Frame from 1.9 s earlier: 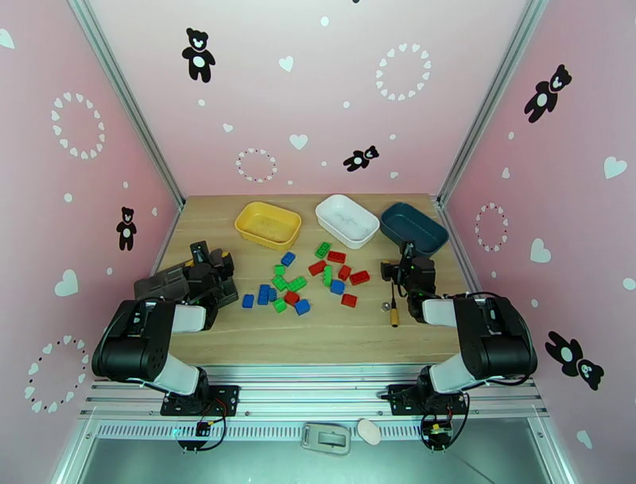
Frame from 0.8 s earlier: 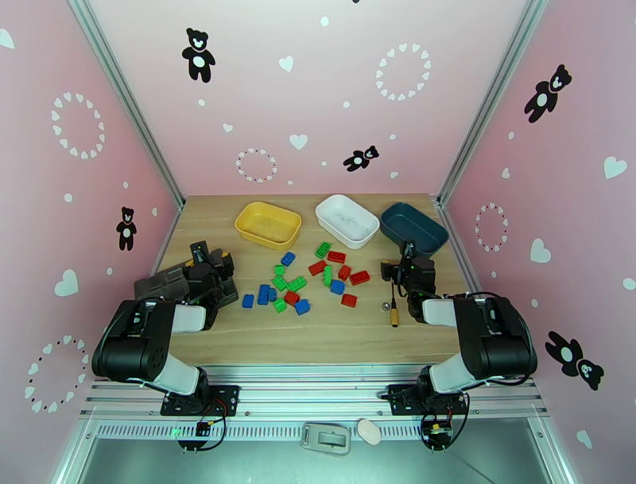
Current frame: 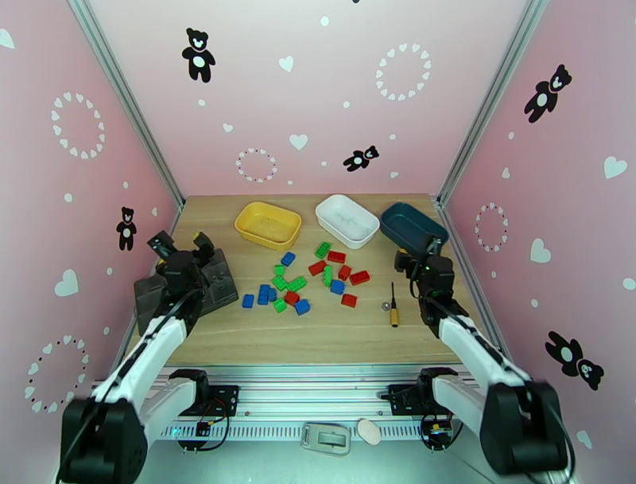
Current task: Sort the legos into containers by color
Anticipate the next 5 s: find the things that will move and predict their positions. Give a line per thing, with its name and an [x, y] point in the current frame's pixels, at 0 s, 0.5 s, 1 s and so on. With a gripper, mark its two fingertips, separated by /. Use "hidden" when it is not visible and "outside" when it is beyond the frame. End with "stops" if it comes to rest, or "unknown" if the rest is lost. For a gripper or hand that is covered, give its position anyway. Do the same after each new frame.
short red lego brick: [349, 300] [349, 300] [349, 300] [349, 300] hidden [352, 297] [359, 295] hidden [413, 257] [416, 245] [419, 236]
left gripper: [162, 262]/[199, 236] [198, 265]/[219, 260] [261, 284]/[272, 296] [286, 285]/[292, 302] [286, 283]/[291, 301] [287, 284]/[292, 301] [300, 273]/[306, 289] [352, 238]/[358, 252] [386, 212]/[392, 226] [393, 206]/[399, 220] [374, 224]/[380, 237]
right gripper: [396, 268]/[399, 252] [401, 285]/[406, 269] [363, 304]/[366, 287] [346, 320]/[343, 302] [345, 310]/[342, 293] [348, 301]/[347, 287] [355, 298]/[354, 285] [381, 273]/[385, 259] [406, 257]/[412, 246] [409, 244]/[416, 233] [412, 235]/[420, 223]

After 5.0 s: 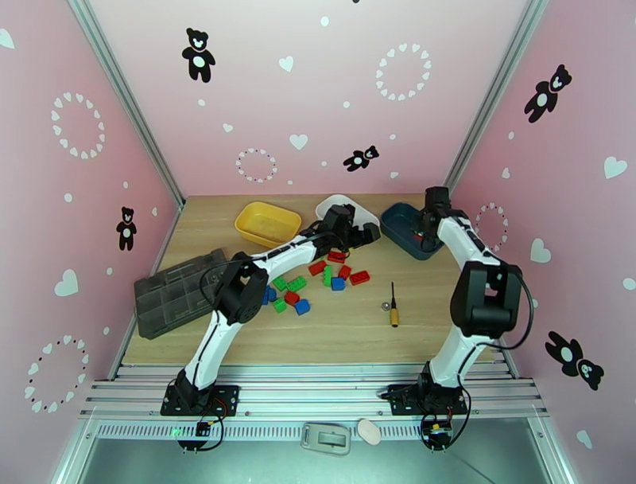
long red lego brick: [360, 278] [360, 278] [360, 278] hidden hidden [359, 276] [371, 269] [386, 258] [406, 241] [422, 231] [424, 244]
left gripper: [374, 224]/[380, 237] [346, 243]/[351, 258] [317, 262]/[322, 279] [300, 274]/[305, 290] [300, 274]/[305, 290] [306, 271]/[311, 287] [332, 256]/[337, 271] [356, 241]/[361, 256] [378, 227]/[383, 241] [392, 217]/[396, 231] [371, 223]/[376, 238]
right gripper: [412, 235]/[420, 223] [388, 247]/[393, 234] [364, 260]/[366, 245] [353, 285]/[352, 268] [351, 289]/[350, 272] [353, 280]/[352, 266] [363, 271]/[364, 258] [376, 258]/[380, 246] [396, 239]/[402, 228] [409, 224]/[417, 213] [399, 227]/[405, 212]

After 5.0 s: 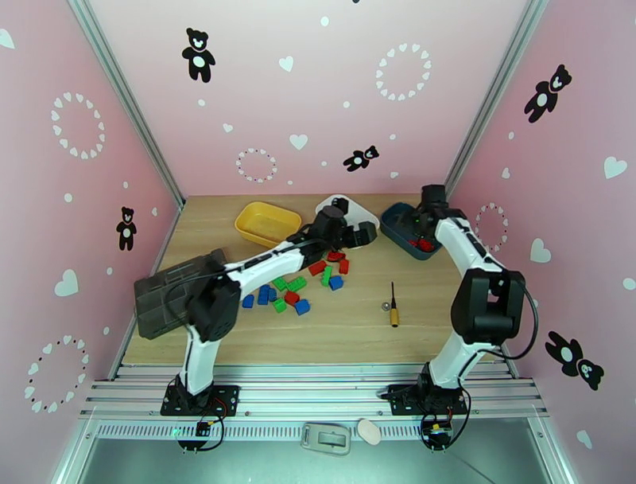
short red lego brick: [344, 267] [344, 267] [344, 267] [345, 267] [346, 267] hidden [417, 247] [416, 238] hidden [413, 232] [413, 232]
left gripper: [371, 223]/[376, 238] [333, 250]/[338, 265] [310, 267]/[314, 283] [310, 268]/[314, 284] [323, 262]/[327, 277] [355, 246]/[359, 260] [386, 230]/[390, 244] [396, 226]/[399, 239] [376, 222]/[381, 236] [332, 242]/[337, 257] [309, 254]/[315, 269]
right gripper: [399, 227]/[405, 212] [359, 253]/[362, 237] [335, 269]/[335, 253] [337, 270]/[336, 256] [348, 267]/[348, 254] [380, 257]/[383, 245] [411, 243]/[417, 231] [411, 230]/[420, 217] [396, 225]/[402, 211] [351, 246]/[352, 231] [332, 259]/[332, 243]

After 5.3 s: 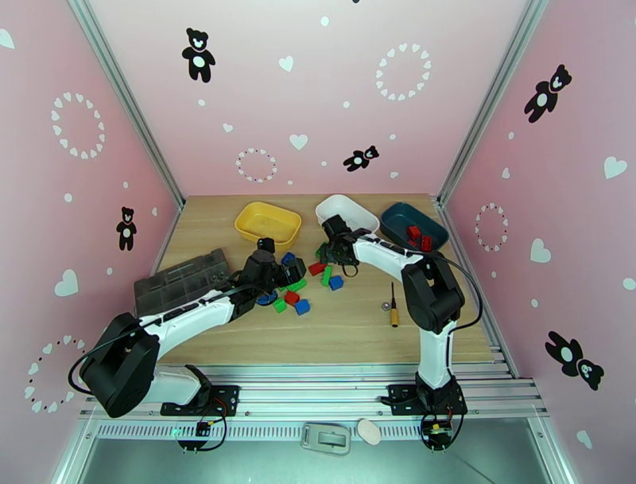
left gripper: [299, 259]/[305, 274] [299, 259]/[305, 274] [300, 261]/[305, 276] [310, 254]/[315, 269] [337, 234]/[344, 247] [363, 230]/[368, 243] [387, 231]/[391, 245] [360, 227]/[365, 242] [315, 241]/[321, 256] [299, 255]/[305, 270] [283, 269]/[289, 284]
right gripper: [326, 264]/[325, 248] [327, 262]/[326, 247] [327, 260]/[328, 249] [329, 260]/[330, 249] [358, 246]/[360, 235] [384, 235]/[389, 222] [408, 224]/[416, 211] [396, 226]/[402, 212] [344, 240]/[344, 224] [328, 255]/[326, 240] [313, 271]/[308, 257]

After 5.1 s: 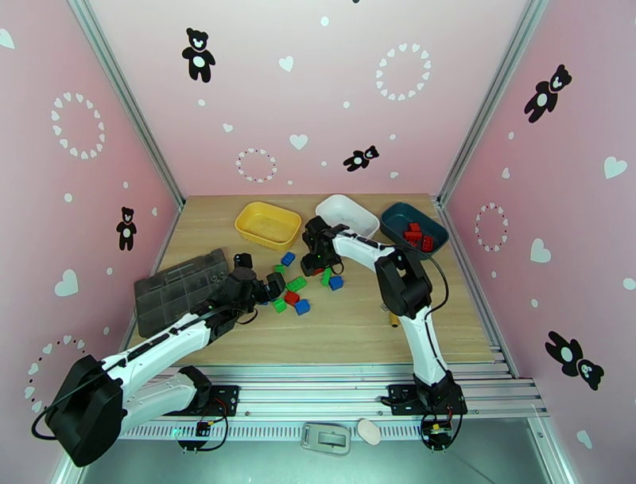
long red lego brick: [317, 268] [316, 268] [336, 255] [376, 241] [416, 228] [416, 233] hidden [416, 233] stops
left gripper: [278, 273]/[285, 288] [283, 274]/[289, 289] [305, 253]/[311, 267] [344, 241]/[349, 255] [383, 232]/[387, 246] [370, 235]/[375, 249] [331, 245]/[337, 260] [280, 252]/[288, 266] [265, 257]/[273, 271] [251, 262]/[259, 275] [253, 263]/[261, 276]
right gripper: [309, 275]/[303, 261] [311, 273]/[306, 261] [328, 258]/[326, 246] [367, 240]/[369, 228] [406, 223]/[412, 211] [404, 222]/[411, 207] [372, 230]/[374, 214] [316, 262]/[313, 246] [302, 287]/[297, 273] [289, 311]/[282, 298] [293, 308]/[286, 298]

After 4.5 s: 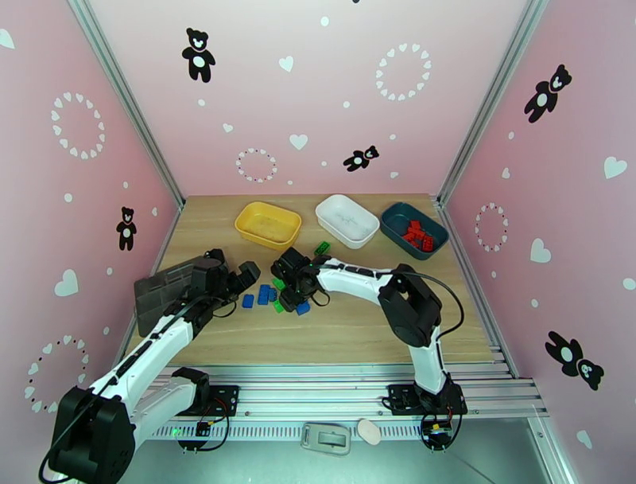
left gripper: [250, 262]/[259, 275] [253, 263]/[261, 276] [261, 261]/[269, 275] [286, 256]/[293, 270] [348, 244]/[354, 257] [370, 236]/[375, 250] [363, 241]/[367, 255] [345, 243]/[350, 258] [314, 260]/[319, 276] [299, 270]/[303, 286] [303, 266]/[308, 282]
right gripper: [289, 311]/[281, 298] [293, 309]/[286, 298] [301, 300]/[296, 289] [323, 282]/[320, 270] [379, 249]/[382, 237] [412, 231]/[418, 219] [408, 227]/[415, 213] [392, 230]/[397, 215] [348, 268]/[346, 252] [330, 297]/[324, 281] [332, 294]/[327, 280]

